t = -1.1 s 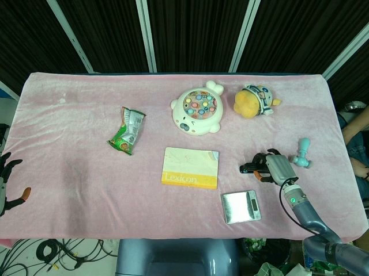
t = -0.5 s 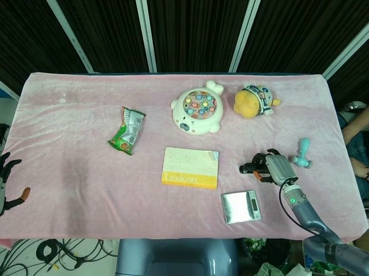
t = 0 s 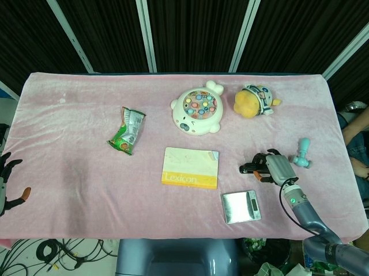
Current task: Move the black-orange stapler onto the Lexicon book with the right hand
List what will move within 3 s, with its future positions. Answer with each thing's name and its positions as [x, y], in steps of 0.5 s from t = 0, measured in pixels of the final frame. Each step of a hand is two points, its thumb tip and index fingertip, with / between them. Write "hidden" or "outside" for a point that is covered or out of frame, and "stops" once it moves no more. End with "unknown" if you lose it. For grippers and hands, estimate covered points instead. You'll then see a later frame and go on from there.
black-orange stapler: [256, 168] [250, 167] [233, 162] [213, 159] [195, 160] [190, 162] [192, 162]
right robot hand: [255, 172]/[253, 164] [250, 171]/[247, 162] [231, 166]/[229, 157] [210, 163]/[208, 155] [191, 164]/[190, 156] [186, 166]/[185, 157] [188, 168]/[186, 155]

